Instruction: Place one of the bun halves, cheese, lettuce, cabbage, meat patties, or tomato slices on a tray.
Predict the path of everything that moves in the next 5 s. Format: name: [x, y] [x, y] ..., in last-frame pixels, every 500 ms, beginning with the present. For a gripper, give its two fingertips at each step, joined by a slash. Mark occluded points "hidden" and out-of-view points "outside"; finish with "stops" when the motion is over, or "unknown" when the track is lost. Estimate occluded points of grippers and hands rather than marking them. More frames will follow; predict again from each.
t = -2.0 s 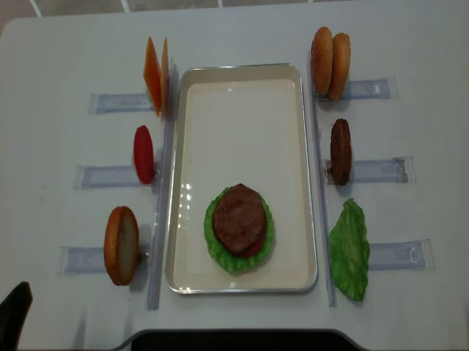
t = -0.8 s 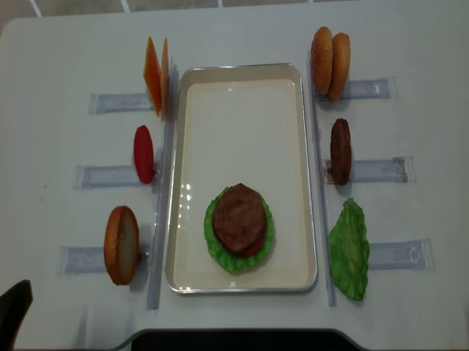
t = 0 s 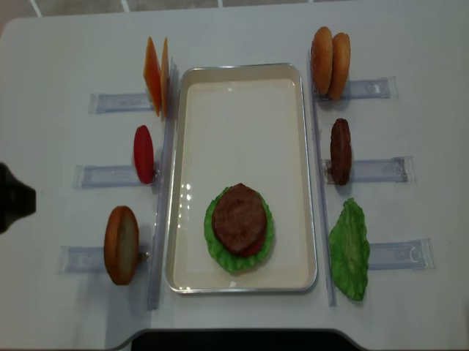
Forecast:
black robot gripper: [0, 204]/[34, 211] [1, 109]/[48, 106] [34, 49]/[78, 44] outside [121, 7]/[158, 8] [134, 14]/[172, 15] [146, 35]/[183, 36] [152, 56]/[187, 58] [154, 62]/[190, 64] [155, 64]/[189, 66] [160, 69]/[191, 71]

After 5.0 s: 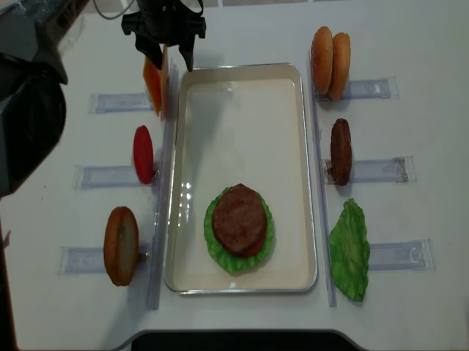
orange cheese slice: [164, 78] [165, 78] [166, 78] [170, 79] [170, 80] [171, 80] [170, 80] [169, 79] [168, 78] [163, 69] [166, 46]
black robot gripper: [160, 69]/[191, 71] [161, 70]/[191, 72] [161, 70]/[191, 72] [162, 72]/[191, 73] [163, 76]/[191, 78] [167, 77]/[187, 79] [171, 75]/[181, 78] [172, 74]/[179, 76] [169, 74]/[175, 76] [159, 61]/[166, 64] [158, 34]/[164, 36]

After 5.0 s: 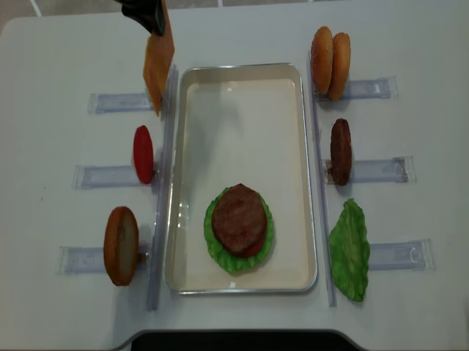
orange cheese slice: [163, 45] [200, 56] [233, 82] [247, 138] [247, 178] [246, 203] [244, 206] [241, 209] [240, 211] [238, 214] [235, 214]
black robot gripper: [155, 33]/[161, 35] [191, 42]/[197, 42] [223, 66]/[229, 65] [236, 122]/[241, 121] [236, 164]/[242, 163] [235, 190]/[241, 190] [232, 194]/[238, 193] [228, 197]/[234, 196] [226, 200]/[232, 198] [223, 201]/[229, 200] [220, 203]/[225, 202]

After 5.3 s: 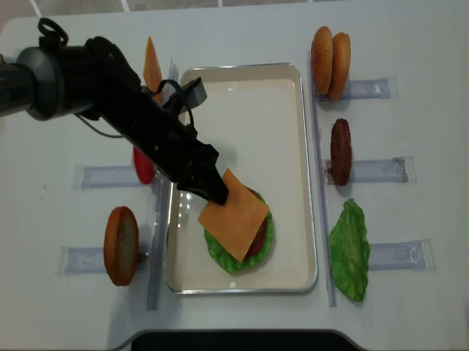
black robot gripper: [218, 203]/[224, 203] [209, 199]/[230, 199] [194, 186]/[221, 187] [158, 158]/[189, 167] [132, 140]/[165, 153] [110, 127]/[144, 139] [71, 116]/[107, 123] [31, 125]/[68, 126] [29, 163]/[66, 162] [17, 214]/[53, 213] [0, 263]/[28, 265]

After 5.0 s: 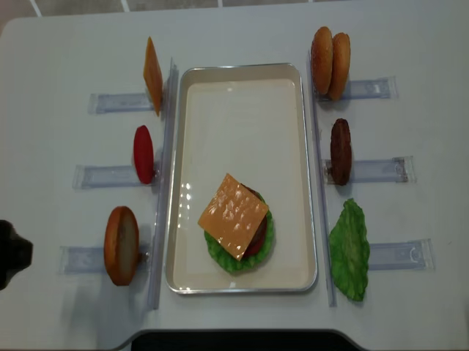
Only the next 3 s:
black robot gripper: [0, 263]/[28, 265] [0, 283]/[22, 294] [0, 288]/[42, 305] [4, 277]/[51, 296] [7, 273]/[49, 292] [2, 268]/[34, 283] [0, 265]/[26, 279]

